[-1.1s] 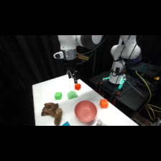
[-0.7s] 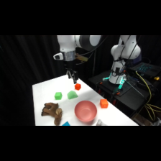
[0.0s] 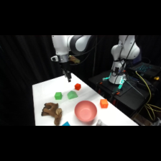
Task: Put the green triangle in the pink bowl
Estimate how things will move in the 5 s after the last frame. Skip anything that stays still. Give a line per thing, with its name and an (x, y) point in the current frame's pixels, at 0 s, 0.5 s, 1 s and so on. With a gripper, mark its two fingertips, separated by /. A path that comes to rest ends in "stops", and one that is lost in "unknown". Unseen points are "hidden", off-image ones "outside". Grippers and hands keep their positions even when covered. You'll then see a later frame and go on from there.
green triangular block: (72, 95) (72, 95) (72, 95) (72, 95) (72, 95) (72, 95) (72, 94) (72, 94) (73, 94) (74, 94) (76, 92)
black robot gripper: (70, 82)/(66, 77) (67, 86)/(63, 82) (66, 92)/(63, 87) (68, 94)/(65, 89) (71, 96)/(68, 91) (73, 97)/(69, 91) (73, 96)/(70, 92) (72, 95)/(71, 92) (72, 95)/(71, 93) (74, 95)/(73, 93) (76, 93)/(75, 91)

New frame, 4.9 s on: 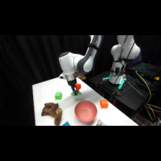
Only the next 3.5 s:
green triangular block: (76, 94) (77, 88) (75, 88) (75, 95) (75, 100) (77, 103) (79, 106) (80, 107)
black robot gripper: (76, 95)/(75, 93) (77, 90)/(76, 88) (75, 89)/(74, 87) (75, 97)/(74, 94) (76, 102)/(74, 100) (79, 106)/(77, 103) (81, 109)/(79, 106) (83, 111)/(80, 108)

